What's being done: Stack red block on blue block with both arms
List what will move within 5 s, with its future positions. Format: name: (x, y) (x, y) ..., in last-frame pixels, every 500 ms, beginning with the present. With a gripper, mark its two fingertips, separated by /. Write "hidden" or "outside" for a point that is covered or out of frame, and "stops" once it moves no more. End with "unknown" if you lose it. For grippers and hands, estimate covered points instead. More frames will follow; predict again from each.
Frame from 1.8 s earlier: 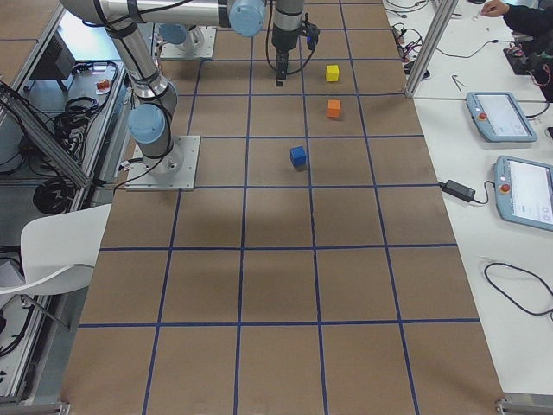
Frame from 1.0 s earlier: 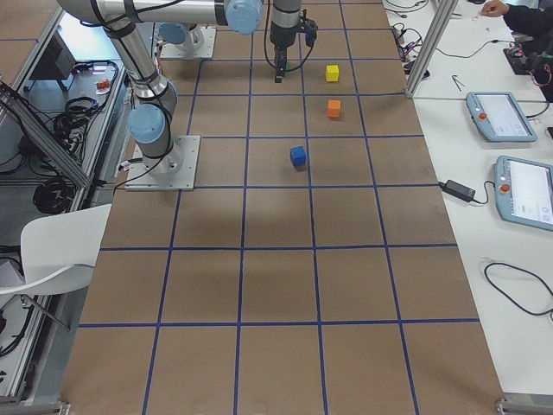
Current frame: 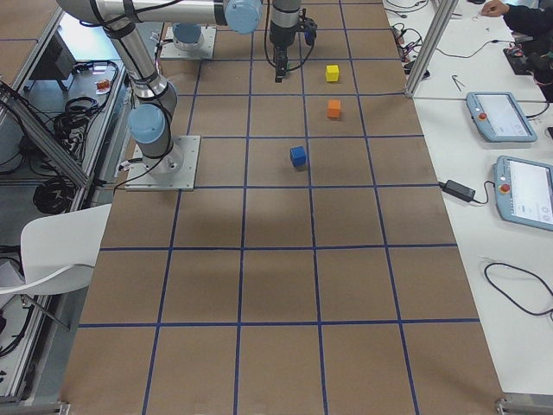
red block: hidden hidden hidden hidden hidden (313, 57) (310, 69) (307, 85) (305, 92) stops
robot's left gripper: (281, 5)/(283, 15) (275, 24)/(277, 34) (276, 30)/(278, 38) (282, 26)/(282, 33) (301, 31)/(299, 38) (311, 51)/(310, 57) (305, 81)/(305, 87) (305, 79)/(305, 90) (314, 52)/(314, 64) outside/(311, 8) outside
robot's right gripper: (276, 63)/(278, 81) (276, 64)/(279, 82) (277, 64)/(279, 81) (278, 63)/(278, 81) (278, 64)/(278, 82) (278, 66)/(276, 83) (278, 66)/(276, 84) (276, 68)/(274, 85) (278, 68)/(276, 85) (286, 76)/(282, 93) (301, 79)/(297, 97)

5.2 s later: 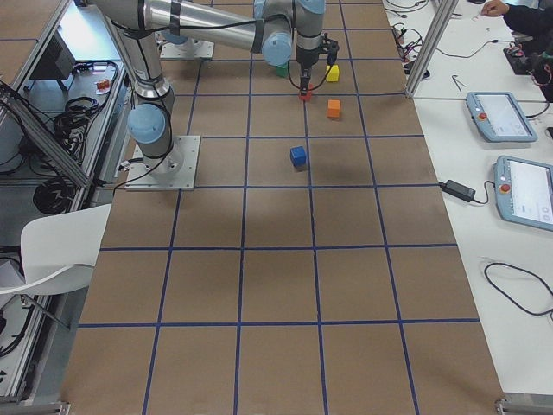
red block: (305, 92) (305, 92) (305, 92) (305, 92) (305, 92) (305, 91) (305, 90) (307, 89) (309, 88) (311, 90) (310, 106)
robot's right gripper: (305, 77)/(303, 94) (308, 71)/(306, 88) (312, 76)/(308, 92) (309, 75)/(305, 90) (309, 79)/(305, 93) (309, 81)/(306, 95) (307, 86)/(304, 96) (308, 82)/(305, 90) (315, 74)/(313, 83) (313, 84)/(311, 94) (309, 99)/(309, 109)

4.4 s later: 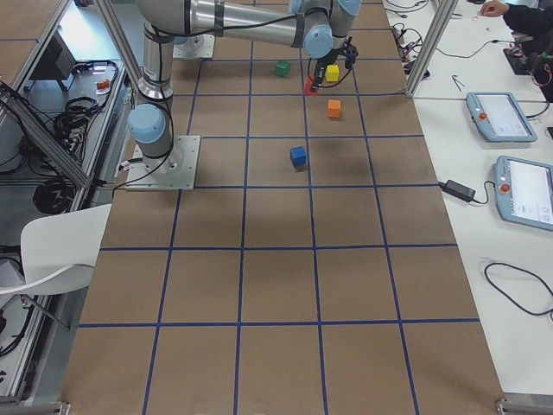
red block: (311, 86) (310, 102) (309, 119) (308, 132) (305, 139) (302, 144) (300, 146) stops
robot's right gripper: (313, 81)/(312, 91) (310, 95)/(310, 104) (309, 115)/(310, 126) (307, 128)/(310, 139) (306, 135)/(309, 146) (301, 139)/(304, 150) (298, 140)/(301, 151) (298, 140)/(300, 152) (301, 136)/(305, 153) (310, 117)/(315, 136) (313, 89)/(317, 106)

